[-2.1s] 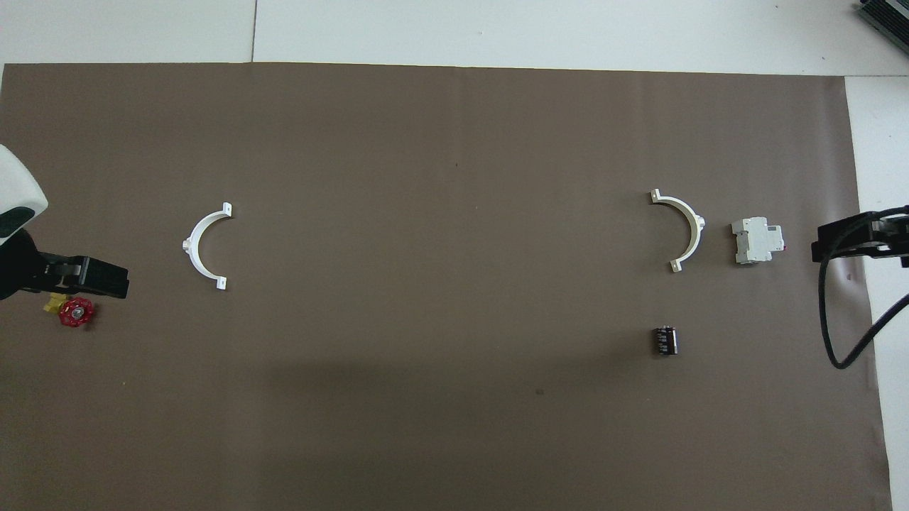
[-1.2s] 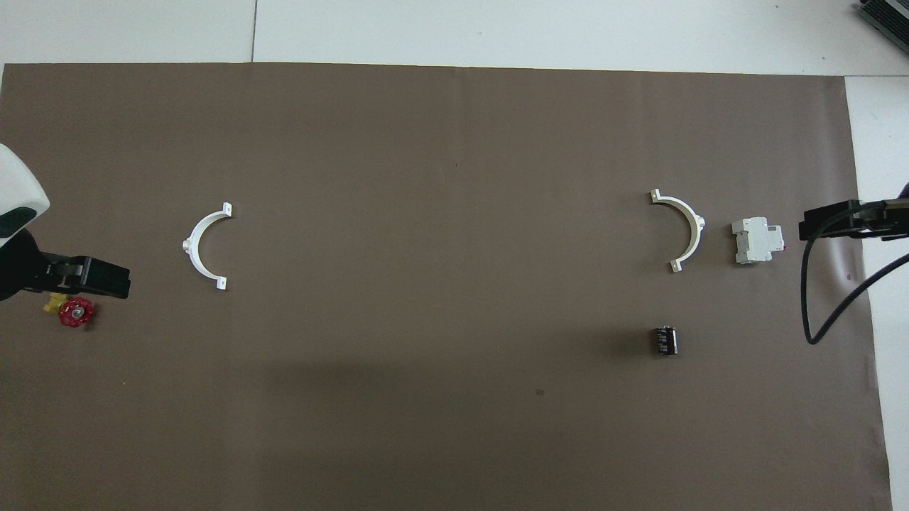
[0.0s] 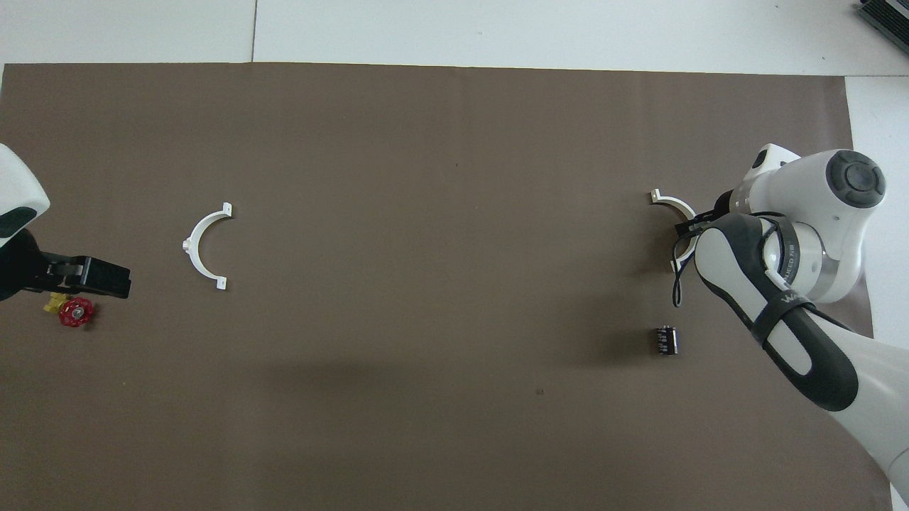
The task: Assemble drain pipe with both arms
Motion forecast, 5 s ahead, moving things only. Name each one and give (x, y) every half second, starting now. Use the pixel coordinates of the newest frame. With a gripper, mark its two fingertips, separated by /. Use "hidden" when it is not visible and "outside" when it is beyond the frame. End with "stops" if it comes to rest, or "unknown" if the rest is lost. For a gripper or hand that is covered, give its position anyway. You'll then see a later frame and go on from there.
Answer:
white half-ring pipe clamp: (677, 230) (673, 226) (630, 211) (511, 232) (485, 245) (478, 249) stops
robot's left gripper: (117, 286)/(36, 282) (117, 286)/(36, 282) (117, 286)/(36, 282) (117, 286)/(36, 282) (117, 286)/(36, 282) (117, 286)/(36, 282) (117, 286)/(36, 282) (118, 279)/(37, 276) (133, 257)/(62, 261) (178, 235)/(121, 248) (188, 247)/(137, 268)
robot's right gripper: (711, 217)/(681, 228) (700, 210)/(691, 214) (610, 202)/(599, 204) (526, 232)/(515, 232) (502, 245)/(492, 245) (496, 249)/(486, 249) (495, 251)/(482, 251) (522, 233)/(471, 230) (681, 196)/(622, 190) (797, 235)/(731, 224) (895, 258)/(821, 249)

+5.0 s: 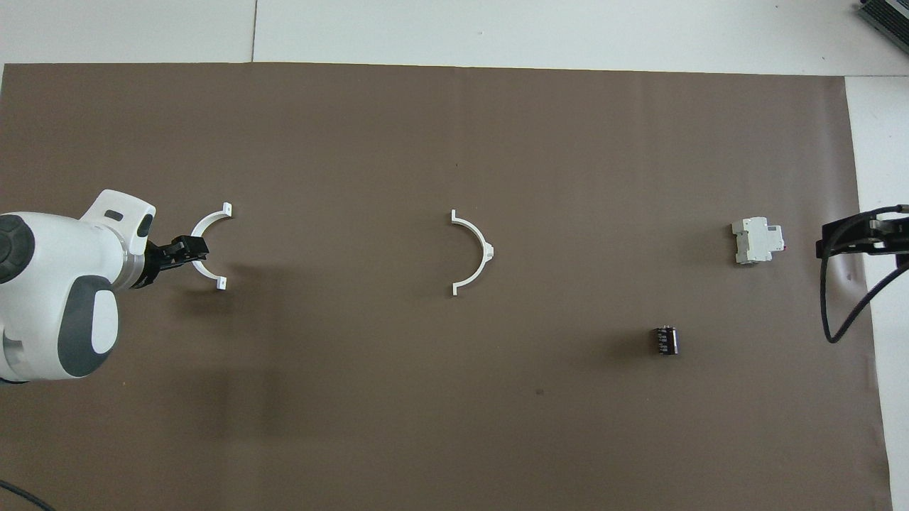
white half-ring pipe clamp: (207, 246) (207, 246) (207, 246) (207, 246) (209, 247) (212, 250) (232, 239) (292, 237) (392, 257) (410, 256) (428, 258)
robot's left gripper: (189, 248)/(139, 269) (212, 252)/(165, 276) (214, 250)/(169, 274) (213, 251)/(172, 272) (201, 259)/(191, 264) (198, 261)/(194, 262) (198, 247)/(194, 249) (308, 260)/(304, 263) (390, 273)/(387, 276) (408, 270)/(406, 272) (424, 275)/(421, 277)
robot's right gripper: (898, 257)/(823, 249) outside/(838, 248) outside/(827, 248) (907, 254)/(824, 248) (899, 256)/(818, 246) stops

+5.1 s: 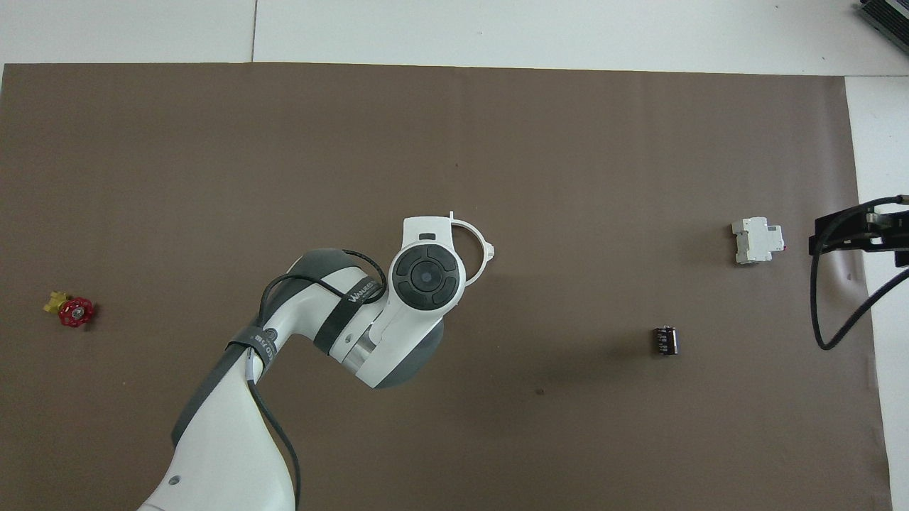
robot's left gripper: (427, 277)/(424, 280) (431, 276)/(429, 278) (426, 271)/(423, 273) (426, 270)/(423, 273) (427, 274)/(424, 277) (428, 274)/(426, 277) (427, 274)/(425, 277) (430, 275)/(427, 278) (432, 275)/(429, 277) (441, 265)/(423, 285) (445, 258)/(413, 294)

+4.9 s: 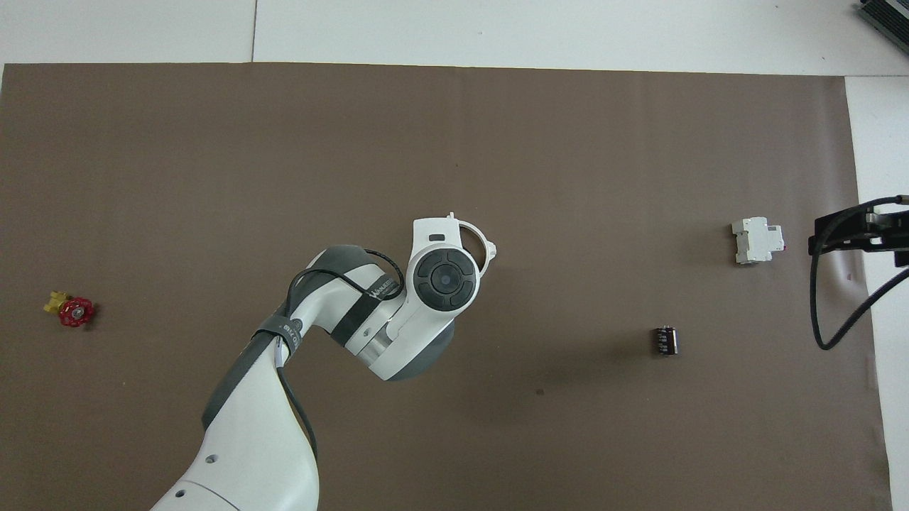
robot's left gripper: (446, 258)/(414, 294) (433, 250)/(398, 287) (328, 232)/(271, 264) (176, 256)/(94, 273) (97, 275)/(16, 274) (74, 271)/outside (89, 270)/(12, 264) (100, 263)/(24, 257) (115, 252)/(37, 253) (135, 240)/(60, 240) (158, 221)/(81, 222)

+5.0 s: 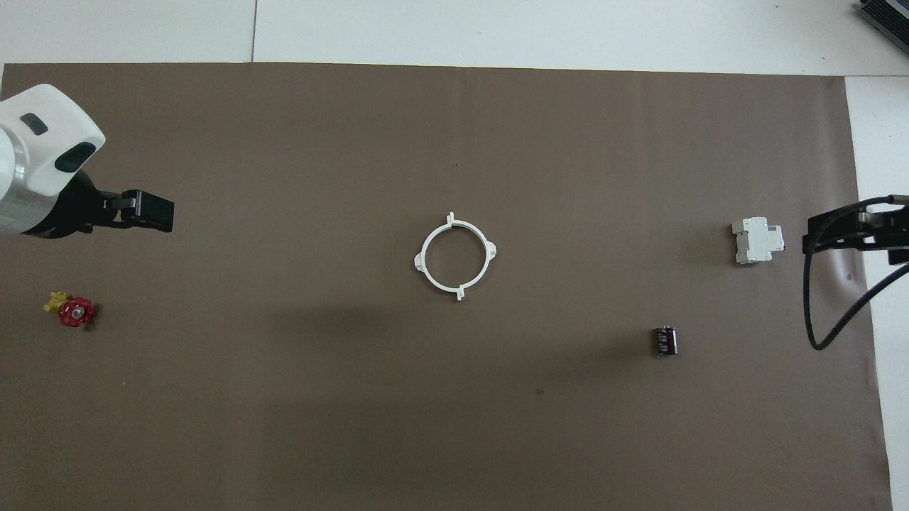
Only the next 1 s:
robot's left gripper: (157, 221)/(80, 223) (120, 232)/(39, 231) (103, 233)/(20, 233)

